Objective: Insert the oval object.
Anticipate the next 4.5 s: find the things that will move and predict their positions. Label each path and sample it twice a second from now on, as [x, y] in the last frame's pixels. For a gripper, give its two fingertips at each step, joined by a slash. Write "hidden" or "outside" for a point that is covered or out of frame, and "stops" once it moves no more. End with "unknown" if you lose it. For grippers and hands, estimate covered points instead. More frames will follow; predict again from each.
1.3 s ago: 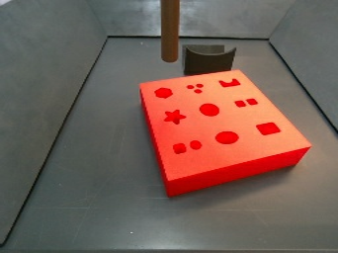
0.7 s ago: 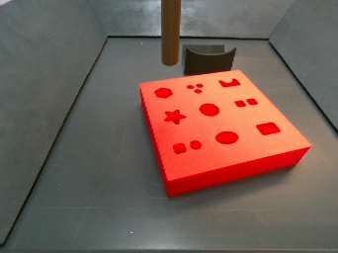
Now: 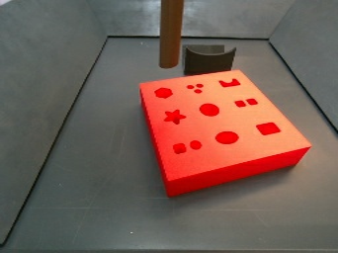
brown oval peg: [171, 24] [181, 22] [193, 28] [213, 37] [232, 46] [246, 57] [244, 76] [243, 85] [240, 96] [236, 107]
gripper: outside outside outside outside [244, 16]/[226, 6] [266, 28]/[246, 17] [259, 58]/[242, 45] [258, 75]/[245, 60] [250, 78]/[238, 63] [250, 99]/[239, 83]

